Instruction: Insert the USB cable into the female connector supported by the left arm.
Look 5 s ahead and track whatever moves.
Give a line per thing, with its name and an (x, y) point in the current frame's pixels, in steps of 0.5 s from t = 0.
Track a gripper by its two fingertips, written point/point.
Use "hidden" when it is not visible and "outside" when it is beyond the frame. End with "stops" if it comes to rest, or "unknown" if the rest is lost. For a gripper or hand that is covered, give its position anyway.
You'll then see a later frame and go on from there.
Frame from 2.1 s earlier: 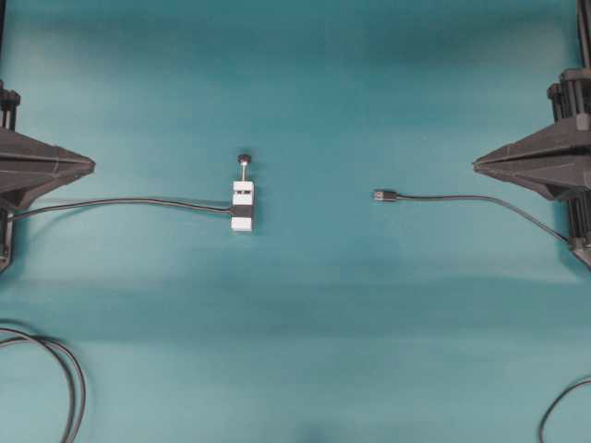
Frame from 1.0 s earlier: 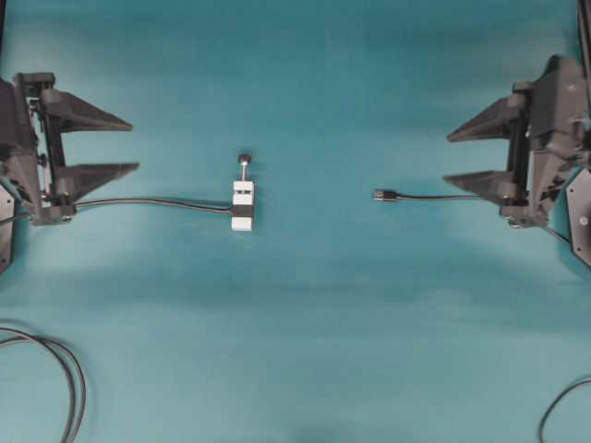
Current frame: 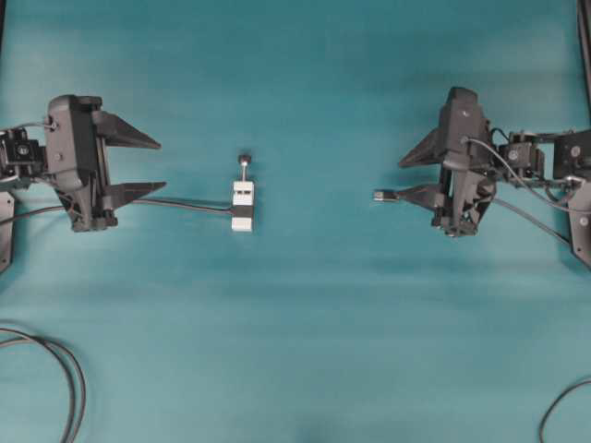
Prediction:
black USB cable plug: (386, 196) (386, 196) (386, 196) (386, 196) (386, 196) (386, 196) (384, 198) (381, 200) (358, 206) (337, 207) (317, 212)
robot's left gripper: (163, 138)/(168, 189) (164, 137)/(170, 187) (164, 137)/(170, 187) (159, 140)/(164, 191) (159, 140)/(164, 190) (159, 140)/(164, 190) (159, 141)/(165, 191) (168, 145)/(174, 193) (178, 149)/(183, 196) (199, 158)/(202, 206) (213, 166)/(216, 214)
robot's right gripper: (397, 194)/(403, 155) (397, 204)/(402, 166) (394, 209)/(398, 171) (390, 210)/(394, 177) (395, 212)/(399, 182) (402, 215)/(405, 187) (402, 210)/(403, 194) (391, 212)/(392, 196) (364, 214)/(365, 197) (348, 216)/(348, 199) (323, 219)/(323, 202)

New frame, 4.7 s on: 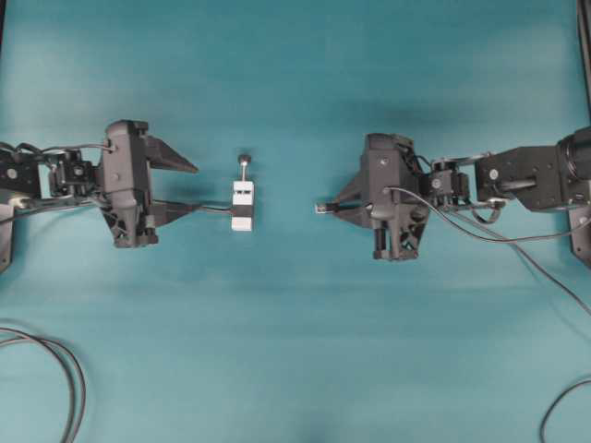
black USB cable plug: (328, 209) (309, 214) (294, 231) (286, 230) (281, 230) hidden hidden hidden hidden hidden hidden
robot's left gripper: (203, 164)/(206, 212) (214, 167)/(217, 214) (218, 170)/(220, 217) (223, 171)/(225, 218) (228, 171)/(231, 217) (230, 171)/(232, 217) (229, 172)/(231, 218) (229, 172)/(231, 218) (224, 173)/(226, 220) stops
robot's right gripper: (336, 215)/(336, 199) (318, 222)/(317, 205) (302, 238)/(300, 220) (289, 237)/(288, 220) (281, 236)/(281, 219) (275, 233)/(275, 215) (271, 228)/(270, 211) (270, 227)/(271, 210) (267, 222)/(268, 205) (269, 206)/(271, 189) (279, 220)/(281, 203)

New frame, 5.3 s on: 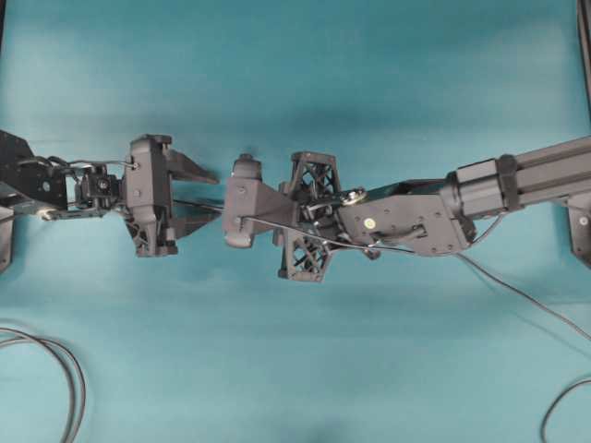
robot's left gripper: (225, 176)/(227, 222) (225, 176)/(226, 222) (225, 176)/(227, 222) (226, 176)/(228, 222) (226, 176)/(228, 222) (227, 176)/(228, 222) (226, 176)/(227, 223) (226, 176)/(227, 223) (229, 178)/(230, 225) (229, 180)/(230, 226) (236, 182)/(236, 229)
robot's right gripper: (275, 222)/(277, 205) (273, 225)/(275, 208) (269, 217)/(271, 200) (267, 219)/(269, 202) (274, 217)/(276, 200) (273, 218)/(275, 201) (270, 218)/(272, 201) (268, 218)/(270, 201) (265, 219)/(266, 202) stops

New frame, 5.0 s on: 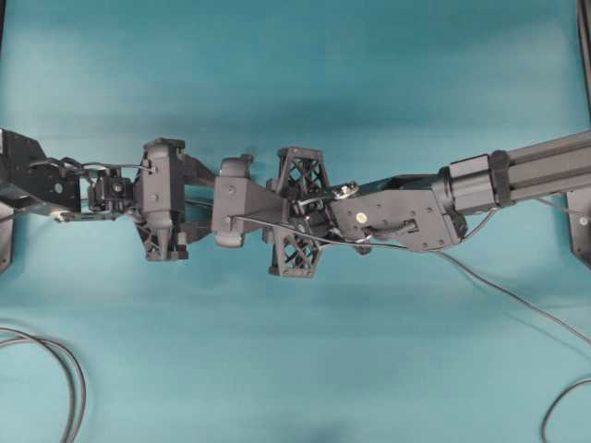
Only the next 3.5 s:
robot's right gripper: (261, 218)/(263, 201) (263, 218)/(264, 201) (258, 217)/(258, 201) (255, 217)/(254, 201) (251, 220)/(250, 204) (249, 221)/(247, 205) (249, 221)/(247, 205) (266, 237)/(263, 195)

